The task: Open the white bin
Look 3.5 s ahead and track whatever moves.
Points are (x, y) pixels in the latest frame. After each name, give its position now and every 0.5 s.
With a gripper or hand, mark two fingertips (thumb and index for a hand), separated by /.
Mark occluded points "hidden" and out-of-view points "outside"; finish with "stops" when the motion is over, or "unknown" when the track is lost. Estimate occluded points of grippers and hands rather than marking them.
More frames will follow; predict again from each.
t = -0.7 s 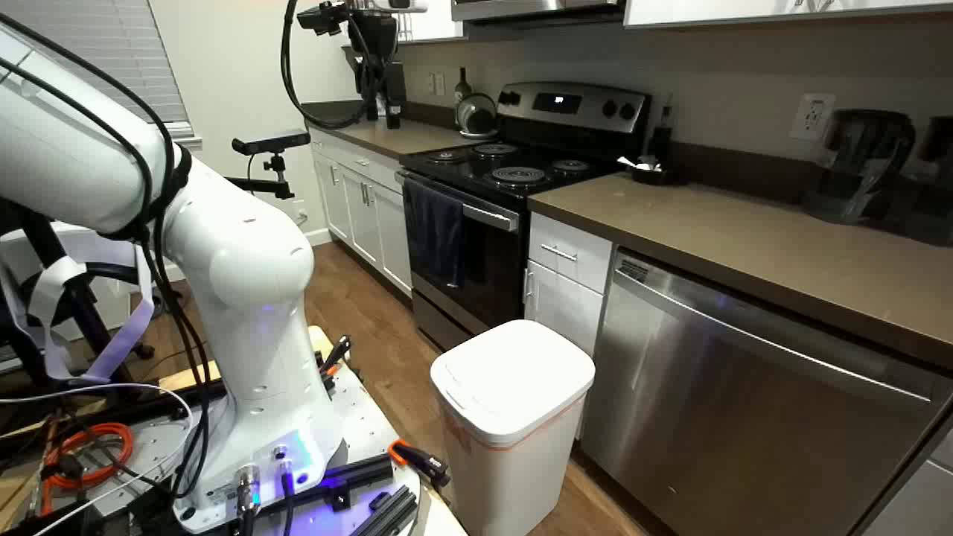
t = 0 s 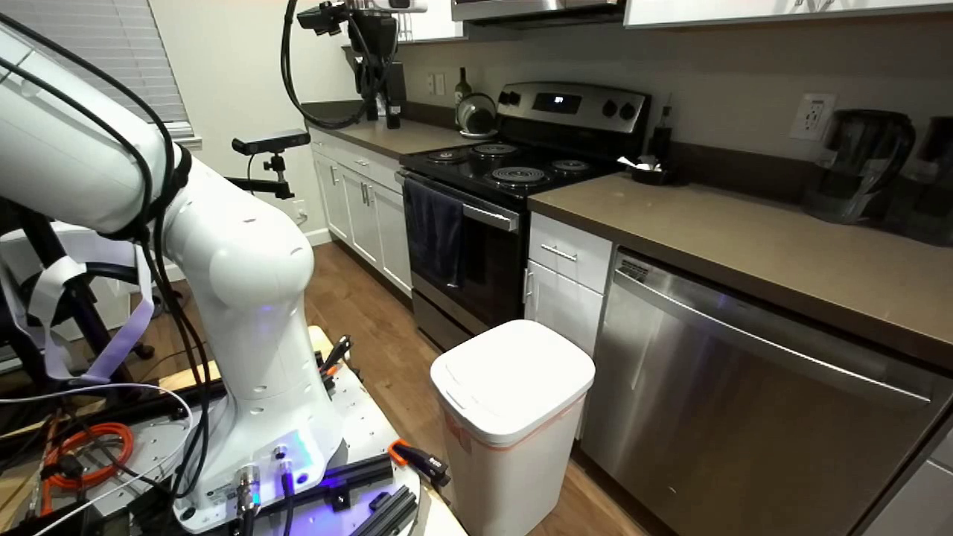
black robot gripper: (372, 119)/(393, 128) (388, 151)/(408, 161) (412, 194)/(430, 202) (436, 255)/(449, 261) (457, 312)/(465, 316) (464, 348)/(470, 351) (462, 373)/(468, 376) (459, 397)/(465, 400)
human hand: outside outside outside outside (0, 101)/(6, 104) (7, 110)/(15, 113) (18, 124)/(31, 127) (29, 138)/(47, 142)

